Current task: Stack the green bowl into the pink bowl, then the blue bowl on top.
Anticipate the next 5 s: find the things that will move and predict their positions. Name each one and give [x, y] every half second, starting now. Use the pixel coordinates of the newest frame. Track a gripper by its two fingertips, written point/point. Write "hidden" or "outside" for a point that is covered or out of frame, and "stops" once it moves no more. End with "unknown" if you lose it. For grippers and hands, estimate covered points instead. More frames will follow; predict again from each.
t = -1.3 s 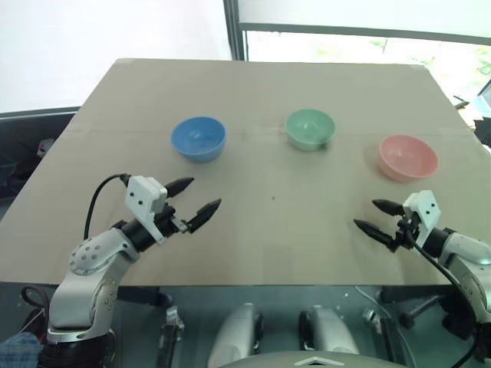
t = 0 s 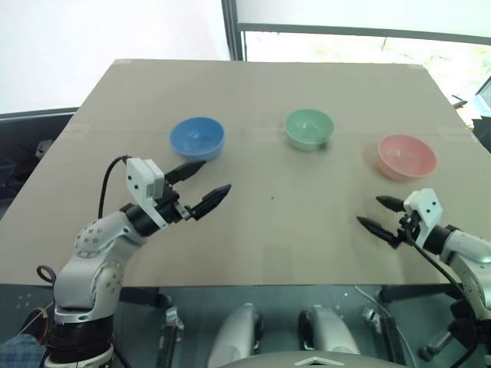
pink bowl: [407, 159] [407, 159] [408, 160] [351, 169] [293, 180] [279, 192] [279, 192] [277, 192] [273, 192] stops
green bowl: [310, 130] [310, 130] [310, 130] [310, 130] [310, 130] [310, 130] [309, 129] [307, 128] [307, 128] [307, 126] [290, 122]
left gripper: [206, 161]/[232, 185] [225, 156]/[247, 182] [239, 155]/[259, 183] [218, 165]/[240, 190] [193, 176]/[216, 199] [184, 181]/[209, 204] [195, 166]/[220, 187] [203, 152]/[230, 172] [204, 141]/[233, 160] [205, 136]/[234, 156] [208, 139]/[234, 162]
right gripper: [375, 198]/[356, 217] [387, 180]/[371, 198] [392, 174]/[383, 183] [342, 186]/[334, 196] [288, 200]/[282, 211] [275, 201]/[275, 231] [295, 162]/[289, 192] [310, 137]/[302, 164] [309, 140]/[305, 158] [303, 143]/[300, 152] [289, 141]/[285, 152]

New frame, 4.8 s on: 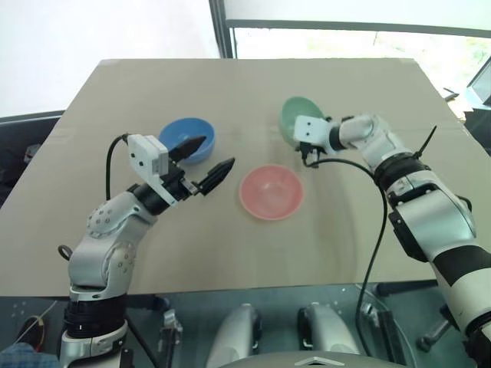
green bowl: [302, 123] [285, 147] [275, 188] [279, 189] stops
blue bowl: [189, 140] [189, 140] [189, 140] [194, 139] [196, 139] [196, 139] [196, 138] [196, 136] [246, 158] [284, 185] [282, 184]
left gripper: [206, 136]/[235, 158] [209, 140]/[232, 166] [212, 143]/[229, 172] [198, 130]/[220, 158] [184, 138]/[205, 162] [192, 140]/[214, 166] [199, 143]/[217, 164] [207, 146]/[218, 156] [254, 168]/[257, 181] [289, 186]/[280, 215] [244, 172]/[251, 199]
right gripper: [298, 140]/[295, 149] [283, 156]/[283, 176] [272, 182]/[279, 217] [340, 123]/[331, 152] [409, 142]/[398, 166] [404, 145]/[396, 173] [402, 146]/[394, 174] [399, 147]/[390, 176] [396, 149]/[387, 178] [394, 150]/[385, 179] [388, 161]/[379, 189]

